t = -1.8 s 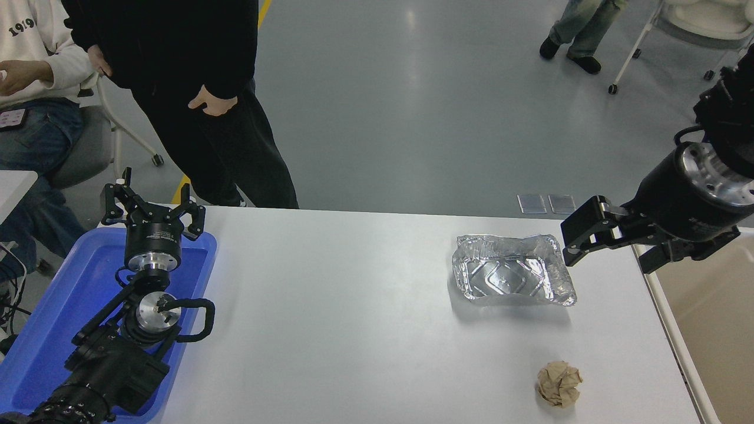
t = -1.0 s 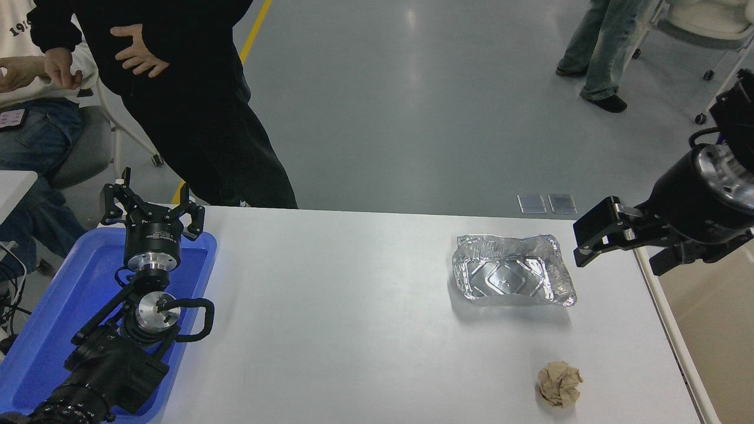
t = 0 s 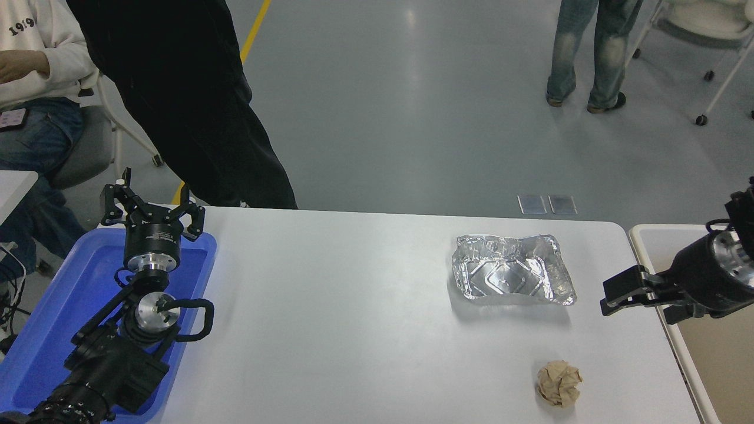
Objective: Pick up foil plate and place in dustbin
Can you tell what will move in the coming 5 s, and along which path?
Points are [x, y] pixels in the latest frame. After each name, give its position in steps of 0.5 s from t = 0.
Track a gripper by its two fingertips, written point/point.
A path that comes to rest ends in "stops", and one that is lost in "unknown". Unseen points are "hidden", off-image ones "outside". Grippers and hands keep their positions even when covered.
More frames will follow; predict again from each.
aluminium foil tray: [512, 271] [512, 271] [512, 271] [512, 271] [512, 271] [512, 271] [512, 271] [512, 271] [519, 263] [519, 254] [513, 245]
robot's right gripper: [609, 307]/[670, 317] [586, 332]/[641, 344] [566, 313]/[617, 318] [560, 276]/[608, 275] [527, 247]/[571, 250] [537, 240]/[581, 244] [543, 254]/[587, 258] [552, 265]/[589, 270] [569, 269]/[576, 270] [572, 269]/[572, 269] [562, 255]/[562, 255]

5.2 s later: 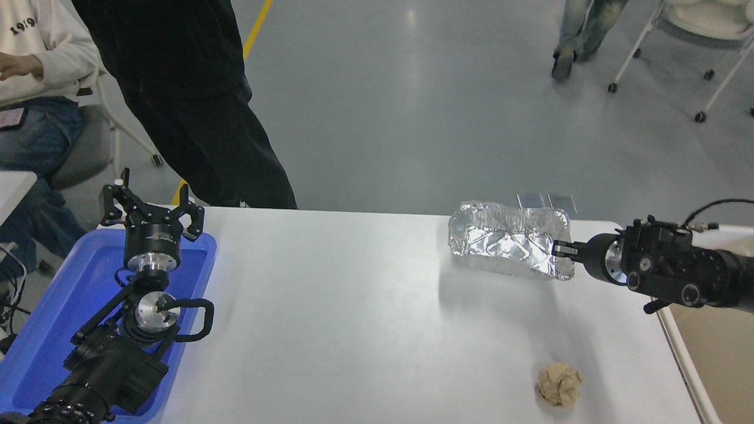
aluminium foil tray: [511, 240] [540, 195] [581, 168] hidden hidden hidden [751, 274] [736, 310] [676, 337] hidden hidden
robot's right gripper: [563, 247]/[563, 247] [597, 201]/[597, 201] [684, 157]/[684, 157] outside outside outside outside outside outside outside outside

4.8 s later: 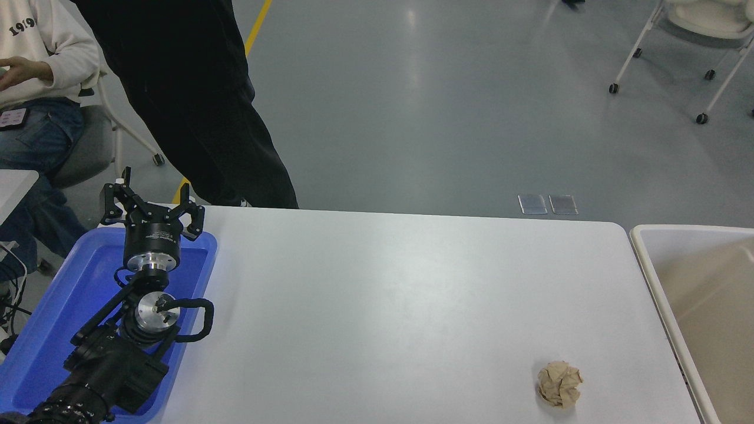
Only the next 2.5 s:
robot's right gripper: outside [740, 178]/outside [655, 185]/[695, 218] [604, 181]/[658, 192] [556, 223]/[614, 222] [532, 249]/[592, 241]

